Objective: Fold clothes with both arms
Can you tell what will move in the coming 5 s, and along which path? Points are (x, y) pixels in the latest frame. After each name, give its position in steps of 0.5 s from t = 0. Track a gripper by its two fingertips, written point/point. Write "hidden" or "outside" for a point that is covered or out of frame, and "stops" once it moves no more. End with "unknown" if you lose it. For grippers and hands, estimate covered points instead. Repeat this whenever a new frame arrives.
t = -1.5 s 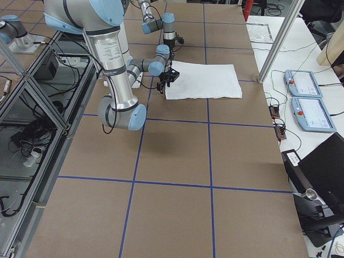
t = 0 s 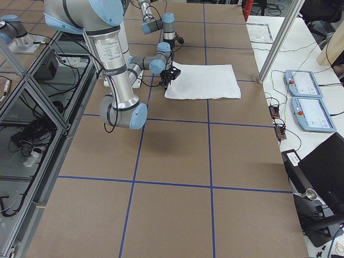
white cloth: (202, 82) (194, 79) (185, 77) (176, 74) (181, 74) (185, 75) (188, 75) (189, 74) (191, 74) (192, 75) (194, 75)
robot's left gripper: (170, 65)/(171, 66) (170, 64)/(170, 64) (160, 57)/(160, 57) (149, 50)/(149, 50) (155, 48)/(155, 48) (171, 47)/(171, 48) (181, 48)/(181, 48) (190, 50)/(190, 50) (197, 52)/(198, 52) (200, 52)/(200, 52) (200, 48)/(204, 50)
robot's right gripper: (166, 89)/(166, 90) (167, 84)/(167, 85) (158, 76)/(157, 76) (147, 67)/(147, 68) (158, 67)/(157, 68) (172, 67)/(172, 67) (182, 65)/(182, 65) (190, 65)/(190, 66) (197, 67)/(196, 67) (202, 67)/(200, 68) (207, 65)/(200, 72)

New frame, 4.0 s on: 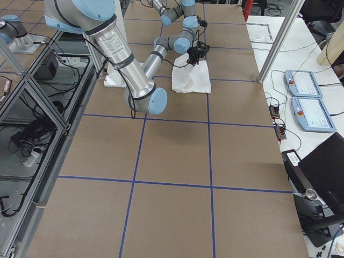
robot's left gripper: (197, 52)/(197, 52) (200, 52)/(200, 52) (200, 48)/(204, 50) (201, 44)/(206, 47) (201, 38)/(205, 41) stops
robot's right gripper: (196, 67)/(196, 67) (201, 67)/(200, 68) (207, 65)/(200, 72) (208, 67)/(201, 75) (211, 75)/(205, 82) (211, 78)/(206, 85) (209, 83)/(207, 85) (207, 83)/(207, 84) (204, 87)/(204, 87) (206, 87)/(205, 87) (211, 85)/(207, 89)

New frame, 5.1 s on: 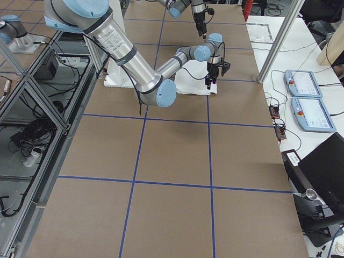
robot's left gripper: (201, 37)/(204, 39) (204, 29)/(207, 32) (205, 8)/(205, 12) outside outside outside outside stops
robot's right gripper: (213, 85)/(209, 89) (224, 87)/(221, 96) (226, 111)/(227, 124) (203, 146)/(206, 163) (187, 160)/(190, 179) (184, 165)/(186, 184) (183, 163)/(183, 183) (182, 164)/(180, 183) (184, 168)/(180, 187) stops

